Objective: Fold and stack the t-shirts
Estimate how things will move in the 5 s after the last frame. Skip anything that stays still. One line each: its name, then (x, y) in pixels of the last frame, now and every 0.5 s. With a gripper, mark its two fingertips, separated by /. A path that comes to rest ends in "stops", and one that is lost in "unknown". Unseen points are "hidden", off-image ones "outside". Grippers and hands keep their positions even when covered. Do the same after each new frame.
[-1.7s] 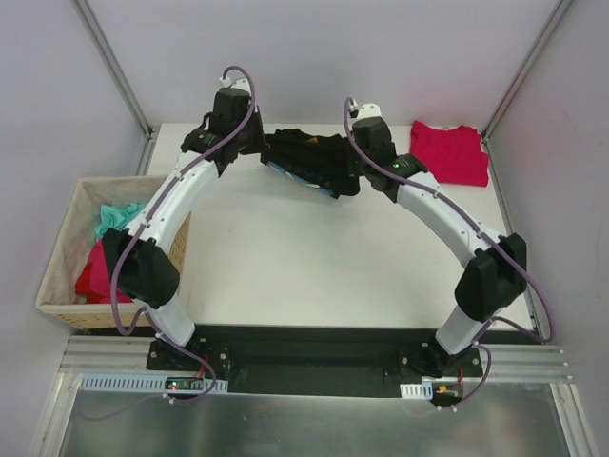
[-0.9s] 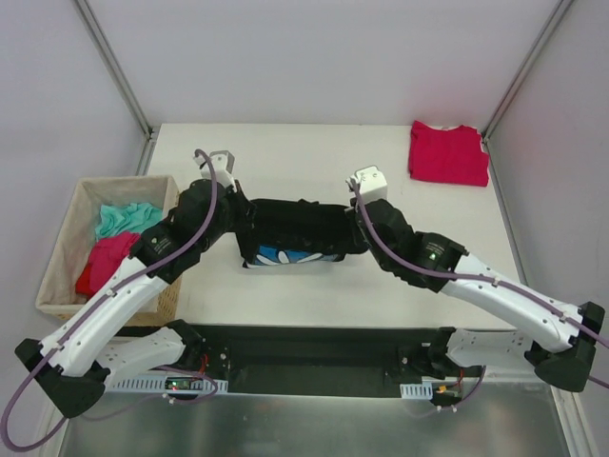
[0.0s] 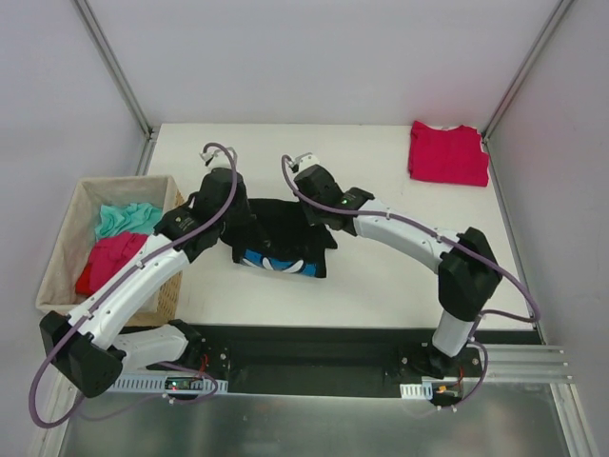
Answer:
black t-shirt with blue and white print: (282, 236) (284, 232) (283, 221) (283, 221) (284, 223) (292, 228) (338, 251) (349, 257) (346, 255) (338, 235) (338, 223)
robot's left gripper: (246, 204)/(248, 204) (253, 210)/(254, 210) (245, 197)/(274, 187) (224, 195)/(257, 185) (217, 204)/(251, 193) (216, 204)/(249, 194) (219, 205)/(252, 195) (242, 219)/(275, 213) (236, 223)/(269, 217) stops
robot's right gripper: (313, 210)/(313, 209) (320, 201)/(321, 201) (310, 202)/(339, 196) (279, 206)/(308, 194) (279, 244)/(305, 233) (292, 252)/(319, 244) (345, 273)/(374, 265) (325, 224)/(355, 216) (313, 248)/(340, 240) (285, 222)/(311, 216) (333, 204)/(360, 207)

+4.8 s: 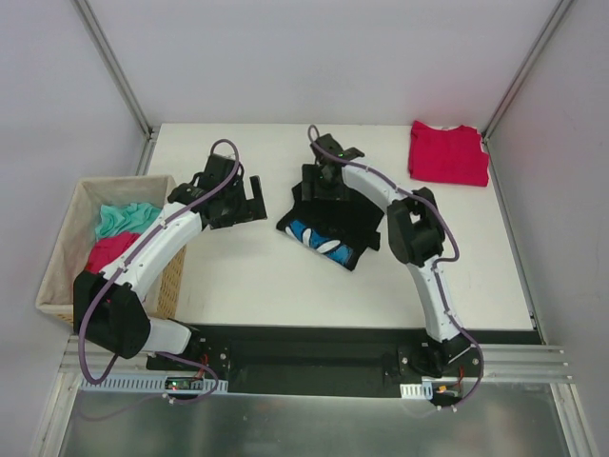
black t-shirt with blue and white print: (333, 222) (344, 225) (354, 229) (362, 239) (368, 254) stops
robot's left gripper: (232, 222)/(265, 215) (241, 221)/(273, 215) (255, 211)/(287, 206) (255, 211)/(287, 207) (255, 211)/(287, 207) (277, 215)/(308, 215) (290, 222)/(320, 222) (303, 229)/(332, 230) (300, 234)/(329, 234) stops
robot's right gripper: (307, 203)/(334, 204) (341, 206)/(370, 207) (350, 224)/(381, 223) (357, 249)/(386, 248) (365, 276)/(395, 276) (375, 247)/(408, 248) (400, 264)/(434, 269) (403, 260)/(433, 270) (401, 260)/(423, 270) (408, 261)/(409, 262) (412, 261)/(413, 261)

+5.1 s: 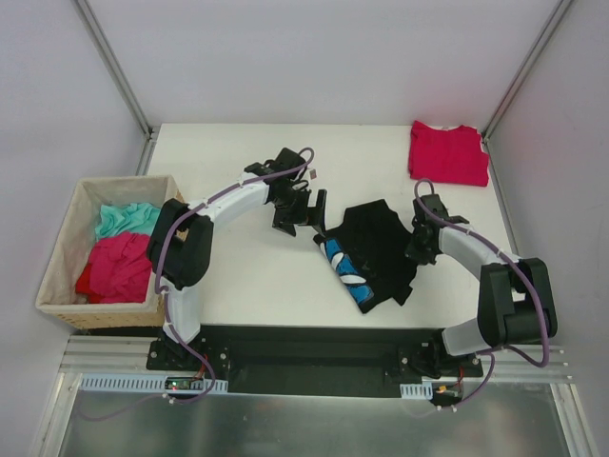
black t-shirt with blue and white print: (369, 254) (368, 254) (366, 253) (366, 253) (366, 253) (367, 252) (372, 246) (388, 212) (387, 198) (350, 203) (297, 218)
robot's left gripper: (297, 234)/(326, 234) (306, 238)/(331, 236) (317, 235)/(342, 231) (305, 249)/(331, 246) (307, 245)/(332, 242) (321, 242)/(324, 241) (326, 234)/(327, 234) (345, 193)/(346, 193) (351, 172)/(352, 171) (305, 201)/(306, 200) (252, 221)/(254, 221)
robot's right gripper: (411, 261)/(413, 261) (408, 256)/(410, 257) (409, 255)/(411, 255) (409, 255)/(411, 255) (410, 255)/(411, 255) (410, 255)/(411, 255) (416, 247)/(417, 247) (430, 215)/(431, 215) (437, 195)/(438, 195) (391, 191)/(393, 191) (333, 207)/(335, 206)

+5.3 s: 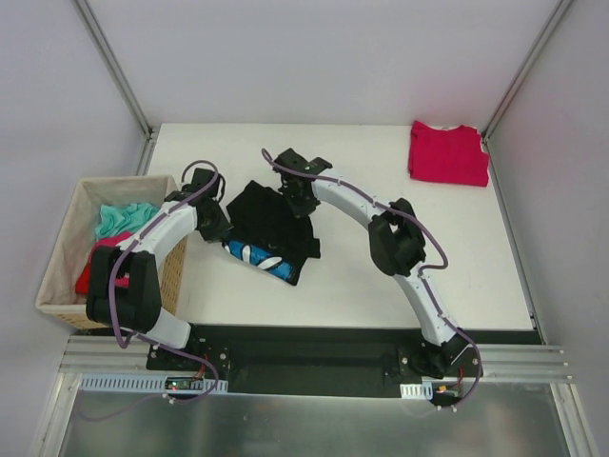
folded crimson t-shirt: (448, 154) (448, 154) (448, 154) (448, 154) (448, 154) (448, 154) (442, 157) (425, 167) (408, 183) (381, 208) (370, 219)
robot's left gripper: (225, 238)/(227, 237) (204, 247)/(233, 230) (204, 237)/(234, 219) (206, 238)/(236, 221) (209, 239)/(238, 223) (209, 239)/(238, 223) (209, 240)/(239, 224) (210, 240)/(240, 224) (211, 236)/(241, 220) stops
robot's right gripper: (303, 217)/(304, 217) (295, 227)/(319, 213) (386, 154)/(419, 152) (406, 168)/(435, 169) (437, 160)/(466, 162) (434, 161)/(462, 162) (425, 171)/(452, 169) (397, 184)/(423, 174) (379, 204)/(403, 191) (349, 237)/(370, 217) (344, 243)/(368, 224)

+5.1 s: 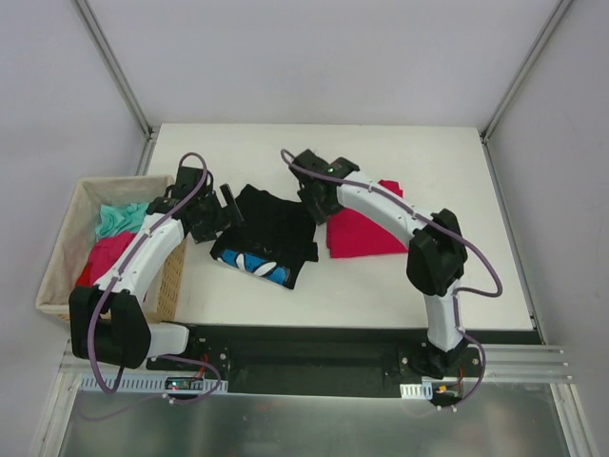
black t-shirt with blue and white print: (267, 235) (267, 235) (267, 235) (267, 235) (267, 235) (267, 235) (268, 235) (269, 234) (271, 228) (295, 220) (326, 211)
robot's left gripper: (217, 235)/(244, 222) (213, 245)/(236, 237) (210, 251)/(233, 243) (209, 257)/(234, 249) (206, 265)/(230, 256) (209, 267)/(232, 256) (211, 262)/(233, 251) (224, 257)/(227, 255) (225, 239)/(228, 238) (241, 223)/(244, 221) (288, 219)/(291, 219)
robot's right gripper: (330, 218)/(357, 201) (303, 231)/(330, 216) (293, 245)/(319, 233) (292, 227)/(318, 218) (299, 216)/(326, 207) (295, 219)/(322, 212) (289, 228)/(314, 226) (294, 228)/(307, 227) (303, 224)/(304, 224) (315, 203)/(316, 202) (361, 186)/(362, 185)

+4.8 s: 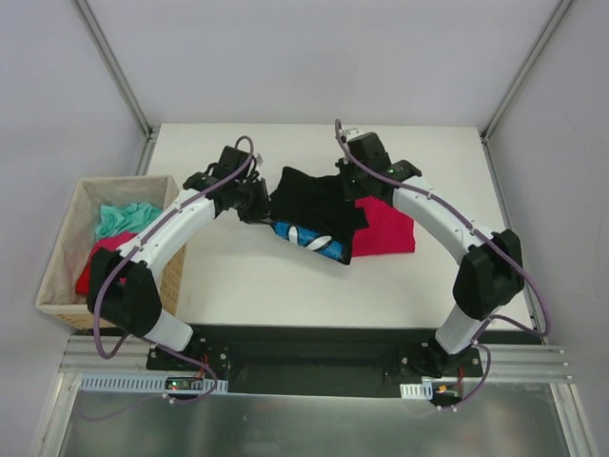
black t-shirt with blue and white print: (317, 213) (346, 207) (371, 203) (373, 202) (375, 201) (377, 202) (376, 208) stops
robot's left gripper: (274, 221)/(277, 220) (310, 220)/(313, 220) (335, 224)/(338, 224) (336, 225)/(339, 225) (335, 232)/(338, 232) (341, 220)/(343, 220) (340, 227)/(342, 227) (316, 244)/(346, 244) (300, 203)/(333, 203) (231, 230)/(266, 226) (219, 236)/(254, 231)
robot's right gripper: (344, 192)/(345, 192) (380, 184)/(381, 184) (389, 179)/(391, 179) (393, 184)/(394, 184) (399, 186)/(400, 186) (406, 179)/(407, 179) (408, 184)/(409, 184) (393, 189)/(418, 193) (392, 155)/(426, 158) (357, 222)/(392, 217) (359, 236)/(394, 228)

